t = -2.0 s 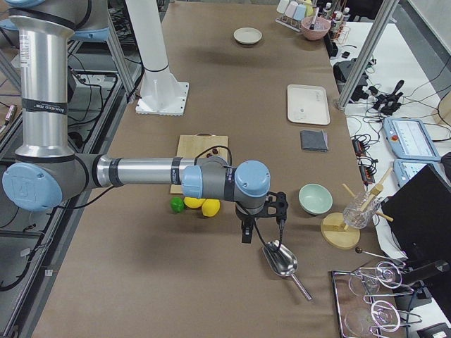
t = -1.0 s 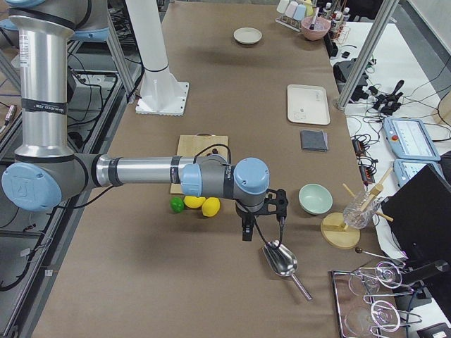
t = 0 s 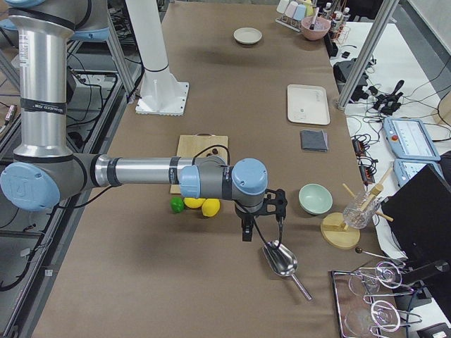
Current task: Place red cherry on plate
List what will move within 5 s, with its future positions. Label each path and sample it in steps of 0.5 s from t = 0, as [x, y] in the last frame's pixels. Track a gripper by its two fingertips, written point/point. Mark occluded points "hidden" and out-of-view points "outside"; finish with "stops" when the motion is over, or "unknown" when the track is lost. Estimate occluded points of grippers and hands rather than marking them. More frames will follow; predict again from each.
robot's left gripper: outside outside outside outside outside outside outside outside outside outside/[260, 3] [261, 9]/[259, 14]

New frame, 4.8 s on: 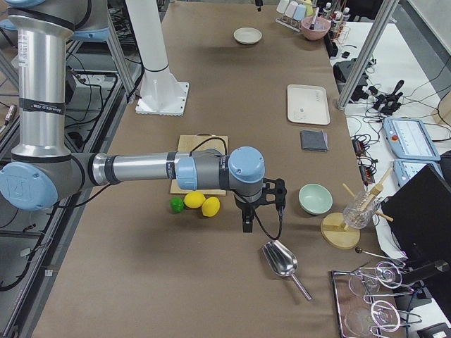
round cream plate: [247, 35] [247, 35] [247, 35] [247, 35] [247, 35] [243, 36] [247, 32] [252, 37] [255, 59] [256, 70] hidden
robot's left gripper: [262, 5]/[260, 10] [258, 16]/[255, 21] [252, 23]/[249, 28] [250, 26]/[247, 31] [249, 29]/[247, 31] [246, 31]/[245, 31] [248, 25]/[248, 25] [256, 24]/[256, 24] [256, 48]/[256, 48] [247, 75]/[248, 75] [235, 87]/[235, 87]
robot's right gripper: [249, 201]/[248, 227] [248, 201]/[248, 226] [247, 200]/[246, 226] [246, 200]/[245, 226] [246, 200]/[245, 226] [243, 200]/[242, 225] [240, 200]/[239, 226] [240, 200]/[239, 225] [241, 199]/[240, 225] [242, 196]/[241, 222] [249, 170]/[249, 194]

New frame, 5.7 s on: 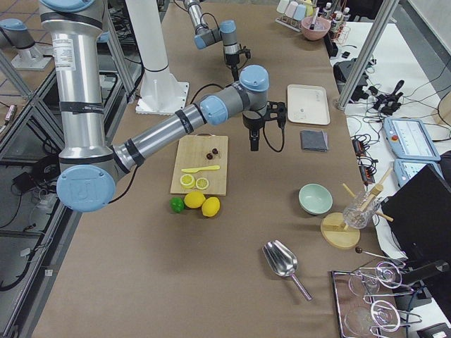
pair of dark red cherries: [212, 154] [212, 154] [212, 154] [212, 154] [212, 154] [212, 154] [212, 154] [216, 149] [225, 135] [235, 111] [237, 102]
robot's left gripper: [237, 85]/[237, 87] [248, 70]/[249, 74] [258, 60]/[257, 66] [263, 56]/[262, 63] [262, 57]/[262, 63] [262, 58]/[261, 65] [262, 59]/[261, 65] [262, 59]/[261, 65] [265, 57]/[263, 64] [270, 53]/[268, 60] [272, 48]/[270, 56]
robot's right gripper: [254, 131]/[254, 151] [243, 126]/[246, 143] [228, 132]/[234, 147] [215, 134]/[222, 148] [209, 145]/[217, 159] [207, 150]/[215, 163] [208, 154]/[213, 162] [212, 153]/[215, 158] [225, 136]/[227, 141] [235, 110]/[236, 114] [235, 100]/[237, 104]

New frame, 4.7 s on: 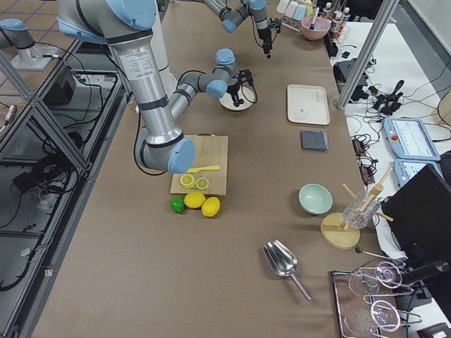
robot's left gripper: [271, 50]/[269, 58] [271, 48]/[270, 56] [271, 48]/[269, 56] [271, 48]/[269, 56] [270, 48]/[268, 56] [273, 37]/[271, 44] [274, 16]/[272, 22] outside/[268, 4] outside stops
robot's right gripper: [236, 104]/[237, 108] [234, 100]/[235, 103] [231, 99]/[232, 102] [232, 96]/[233, 101] [236, 86]/[239, 99] [251, 103]/[254, 116] [260, 139]/[263, 155] [260, 177]/[263, 198] [257, 219]/[258, 244] [259, 221]/[257, 248] [257, 218]/[255, 245]

